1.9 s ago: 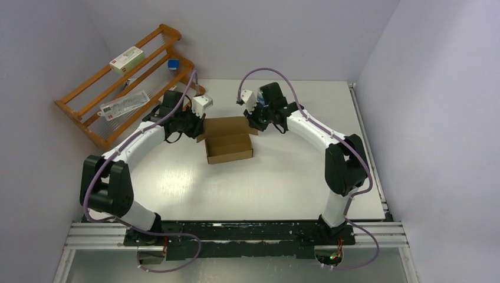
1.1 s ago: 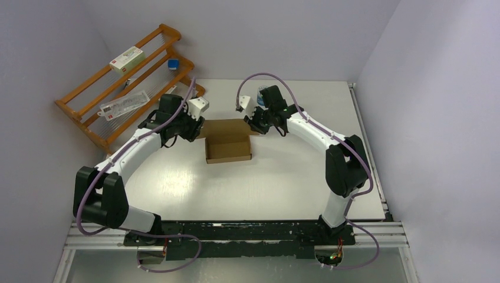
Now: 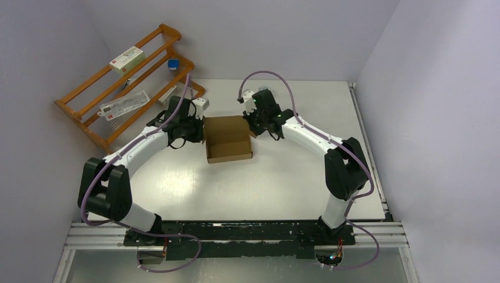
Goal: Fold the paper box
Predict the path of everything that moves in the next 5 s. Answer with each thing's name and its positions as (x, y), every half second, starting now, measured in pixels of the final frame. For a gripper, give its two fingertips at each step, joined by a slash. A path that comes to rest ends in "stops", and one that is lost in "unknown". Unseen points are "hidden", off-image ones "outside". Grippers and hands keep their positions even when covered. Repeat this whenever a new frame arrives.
brown cardboard box: (228, 139) (230, 139) (234, 141) (235, 146) (236, 152) (237, 158) stops
robot's left gripper: (204, 138)/(204, 138) (208, 138)/(208, 138) (214, 138)/(214, 138) (216, 147)/(217, 147) (213, 152)/(214, 152) (214, 154)/(215, 154) (211, 153)/(216, 154) (206, 156)/(216, 157) (201, 160)/(211, 161) stops
robot's right gripper: (251, 129)/(251, 129) (250, 128)/(250, 128) (255, 131)/(255, 131) (256, 139)/(258, 139) (248, 138)/(262, 136) (247, 138)/(264, 134) (243, 135)/(260, 132) (235, 122)/(251, 117) (231, 132)/(245, 126) (238, 147)/(251, 141) (238, 152)/(251, 146)

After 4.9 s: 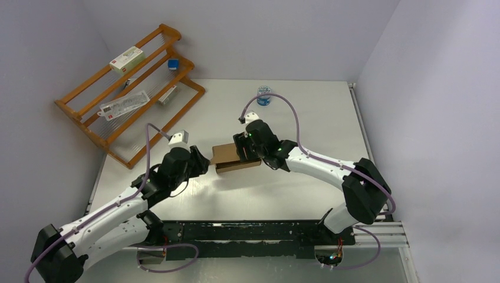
robot's left gripper: (200, 162)/(209, 160) (203, 144)/(212, 142) (212, 156)/(219, 155) (210, 165)/(216, 164) (212, 165)/(217, 164) (213, 163)/(217, 162) (210, 156)/(216, 155) (209, 154)/(217, 152) (215, 152)/(219, 152) (216, 147)/(221, 146) (205, 144)/(217, 142)
robot's right gripper: (238, 152)/(251, 145) (240, 146)/(254, 141) (247, 155)/(259, 150) (252, 153)/(264, 149) (260, 157)/(266, 156) (259, 155)/(261, 155) (255, 148)/(259, 147) (256, 148)/(265, 146) (252, 147)/(258, 146) stops

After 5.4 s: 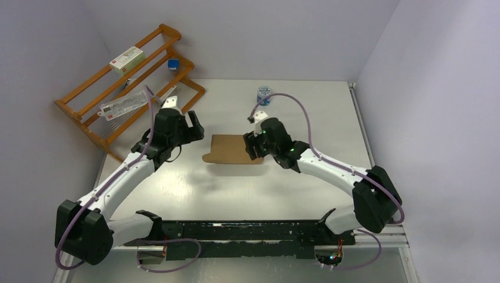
robot's left gripper: (183, 133)/(202, 129) (171, 136)/(190, 133) (172, 137)/(191, 135) (173, 137)/(191, 135) (172, 136)/(189, 134) (173, 148)/(189, 144) (186, 141)/(201, 138) (199, 141)/(214, 140) (196, 149)/(211, 147) (189, 147)/(205, 143) (198, 166)/(212, 158)
robot's right gripper: (246, 149)/(258, 142) (228, 172)/(235, 158) (230, 172)/(233, 161) (231, 166)/(231, 165) (227, 157)/(227, 157) (231, 157)/(231, 157) (228, 139)/(233, 133) (233, 143)/(239, 138) (236, 151)/(244, 144) (235, 128)/(245, 121) (237, 134)/(247, 130)

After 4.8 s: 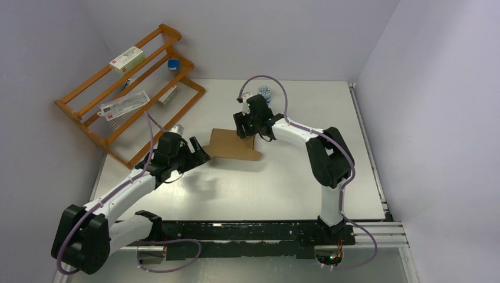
robot's left gripper: (195, 164)/(210, 157) (203, 165)/(215, 155) (207, 162)/(217, 152) (212, 156)/(221, 147) (219, 152)/(228, 143) (225, 146)/(232, 139) (218, 147)/(227, 140) (217, 154)/(226, 148) (217, 157)/(225, 152) (218, 158)/(226, 152) (220, 154)/(229, 148)
robot's right gripper: (237, 133)/(248, 128) (238, 139)/(247, 137) (243, 142)/(249, 142) (251, 144)/(254, 145) (255, 145)/(257, 147) (255, 151)/(256, 153) (255, 147)/(257, 149) (255, 140)/(258, 142) (249, 142)/(252, 144) (249, 146)/(250, 147) (253, 145)/(254, 146)

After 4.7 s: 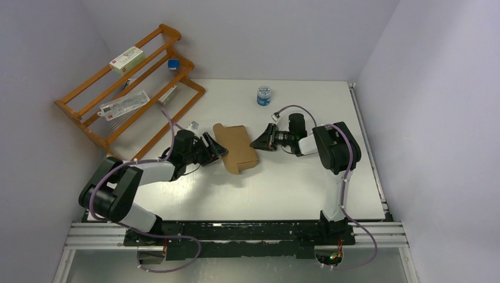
brown cardboard box: (236, 148) (236, 147) (235, 146) (233, 147) (233, 148) (233, 148) (232, 145) (231, 143) (224, 145) (221, 147) (225, 149)
robot's left gripper: (219, 157)/(227, 151) (224, 151)/(232, 145) (227, 149)/(234, 142) (220, 151)/(229, 145) (221, 157)/(227, 152) (221, 158)/(228, 153) (222, 155)/(230, 148) (224, 151)/(230, 145) (214, 153)/(221, 148) (211, 156)/(219, 151) (217, 157)/(227, 152)
robot's right gripper: (251, 145)/(252, 146) (253, 146)/(254, 147) (251, 149)/(252, 150) (255, 140)/(257, 142) (246, 141)/(249, 143) (246, 145)/(247, 146) (246, 146)/(247, 147) (245, 149)/(246, 150) (232, 145)/(234, 146) (244, 142)/(248, 143) (234, 144)/(239, 144)

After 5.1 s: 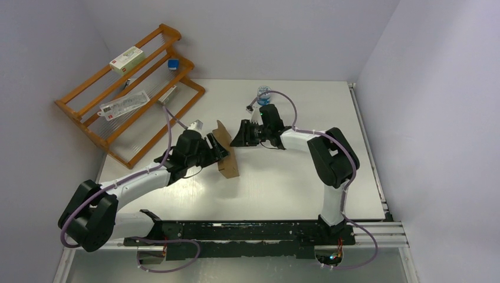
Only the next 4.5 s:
robot's left gripper: (218, 158)/(229, 153) (220, 159)/(232, 153) (222, 153)/(234, 147) (210, 147)/(223, 142) (188, 120)/(202, 118) (192, 146)/(205, 143) (200, 158)/(211, 154) (216, 161)/(225, 159) (228, 161)/(236, 158) (235, 155)/(243, 153)
robot's right gripper: (230, 145)/(235, 145) (224, 143)/(229, 143) (230, 136)/(237, 135) (237, 131)/(244, 130) (250, 128)/(259, 126) (235, 137)/(246, 132) (221, 133)/(229, 128) (222, 135)/(222, 134) (218, 138)/(218, 137) (222, 132)/(223, 131)

